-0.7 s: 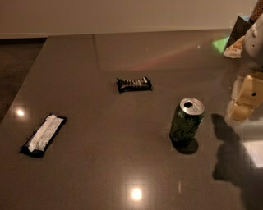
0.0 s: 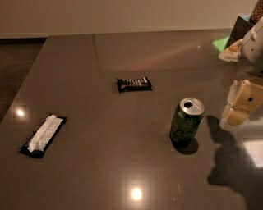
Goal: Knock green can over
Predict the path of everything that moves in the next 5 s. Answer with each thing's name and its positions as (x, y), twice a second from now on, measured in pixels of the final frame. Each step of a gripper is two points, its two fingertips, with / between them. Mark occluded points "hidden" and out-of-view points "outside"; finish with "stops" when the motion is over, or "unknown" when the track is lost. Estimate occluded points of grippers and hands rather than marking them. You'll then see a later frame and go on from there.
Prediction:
green soda can: (187, 122) (187, 122) (187, 122) (187, 122) (187, 122) (187, 122) (185, 122) (182, 120) (180, 116) (179, 116) (182, 117)
robot gripper: (219, 57)/(224, 126) (211, 68)/(215, 141) (202, 79)/(204, 152) (194, 86)/(195, 157) (192, 89)/(191, 157) (187, 97)/(183, 146) (183, 101)/(179, 136) (179, 99)/(176, 127) (175, 93)/(172, 122) (171, 94)/(171, 124) (173, 98)/(176, 127)

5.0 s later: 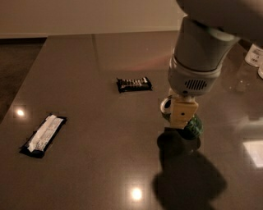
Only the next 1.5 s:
green soda can: (182, 117) (170, 123) (157, 129) (149, 132)
robot gripper: (173, 98)/(176, 127) (171, 102)/(174, 134) (169, 106)/(171, 142) (168, 109)/(170, 146)

